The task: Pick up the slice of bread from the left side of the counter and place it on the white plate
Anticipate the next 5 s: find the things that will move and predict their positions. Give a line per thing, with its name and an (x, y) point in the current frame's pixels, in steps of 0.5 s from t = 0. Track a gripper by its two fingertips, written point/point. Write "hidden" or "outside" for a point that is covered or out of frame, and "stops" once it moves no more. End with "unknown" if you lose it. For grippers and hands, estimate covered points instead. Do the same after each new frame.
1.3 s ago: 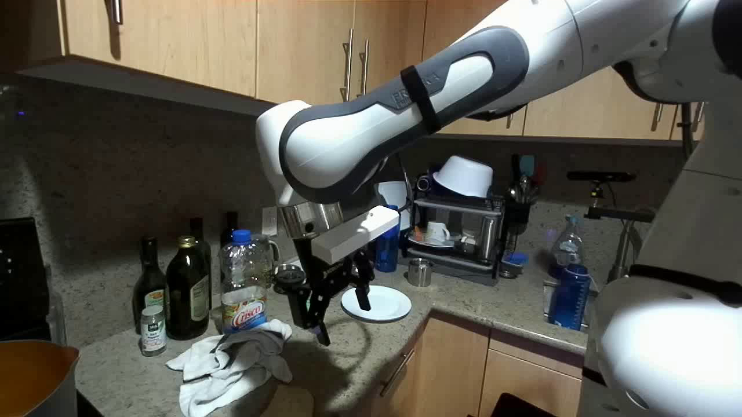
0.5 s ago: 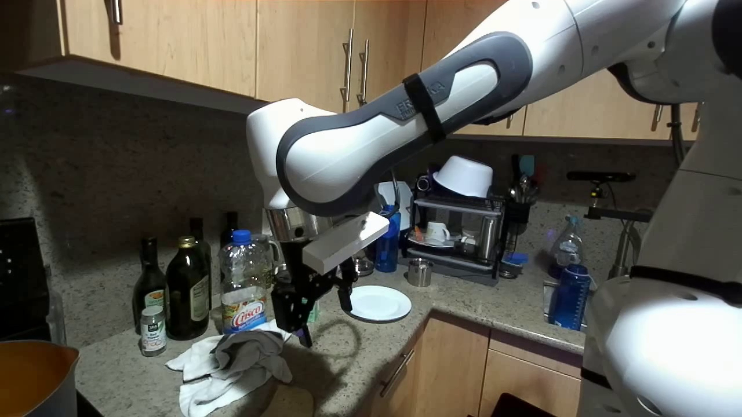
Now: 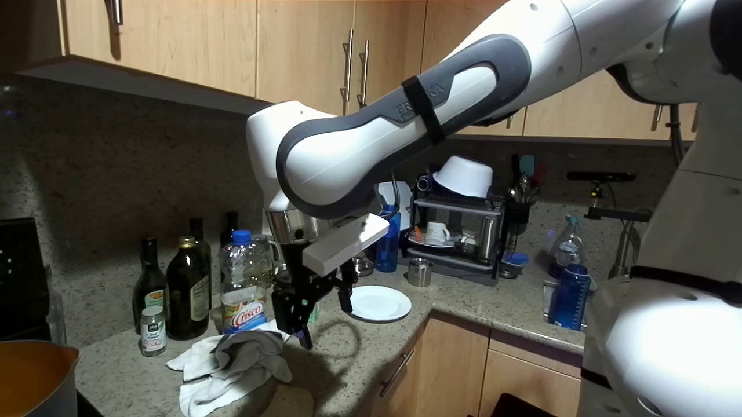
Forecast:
gripper: (344, 312)/(308, 344) (344, 312)/(308, 344) (344, 312)/(308, 344) (344, 312)/(308, 344) (344, 312)/(308, 344) (341, 310)/(305, 342) (329, 302)/(293, 334) (316, 281)/(282, 310) (289, 290)/(259, 326) (274, 313)/(243, 355) (275, 332)/(245, 377)

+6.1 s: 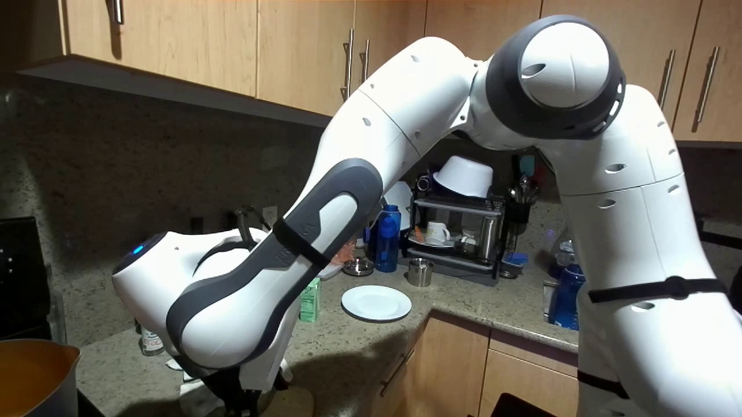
slice of bread: (286, 409) (286, 409) (286, 409) (287, 408) (291, 404) (299, 389) (314, 359) (347, 340) (369, 325) (376, 316) (382, 307)
gripper: (282, 391)/outside (276, 401)/outside (281, 398)/outside (280, 412)/outside (281, 414)/outside (287, 402)/(283, 412) (299, 358)/(294, 366) (324, 336)/(319, 343) (366, 324)/(361, 329) (372, 321)/(366, 326) (370, 311)/(364, 316)

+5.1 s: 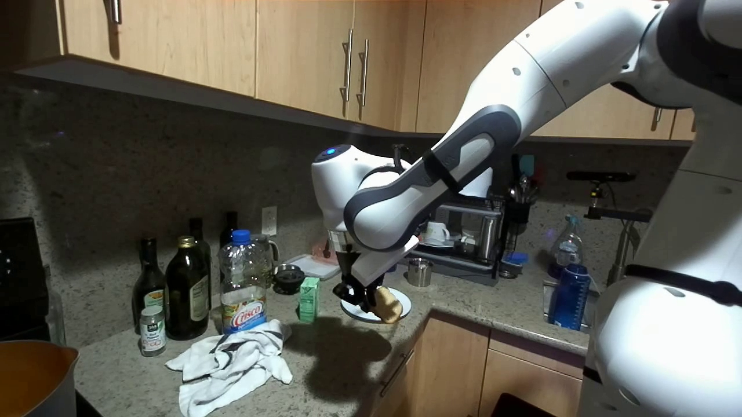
slice of bread: (384, 305) (381, 284) (378, 268) (380, 268) (387, 272) (388, 271) (384, 277) (381, 285) (378, 286) (371, 288) (370, 293)
gripper: (371, 305)/(365, 310) (367, 285)/(362, 290) (367, 266)/(362, 271) (366, 268)/(361, 272) (377, 271)/(371, 275) (375, 268)/(370, 272) (373, 276)/(368, 280) (371, 285)/(366, 289) (369, 287)/(365, 291) (361, 285)/(356, 289) (361, 295)/(356, 298)

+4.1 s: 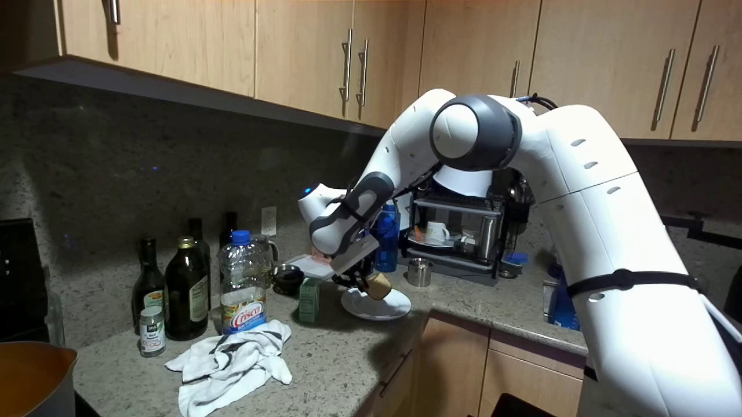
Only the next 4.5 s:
gripper: (367, 286)/(362, 290) (360, 288)/(355, 292) (361, 295)/(357, 298) (367, 290)/(354, 298) (372, 276)/(349, 290) (388, 256)/(366, 271) (402, 260)/(377, 278) (413, 287)/(382, 300) (416, 293)/(384, 297) unknown

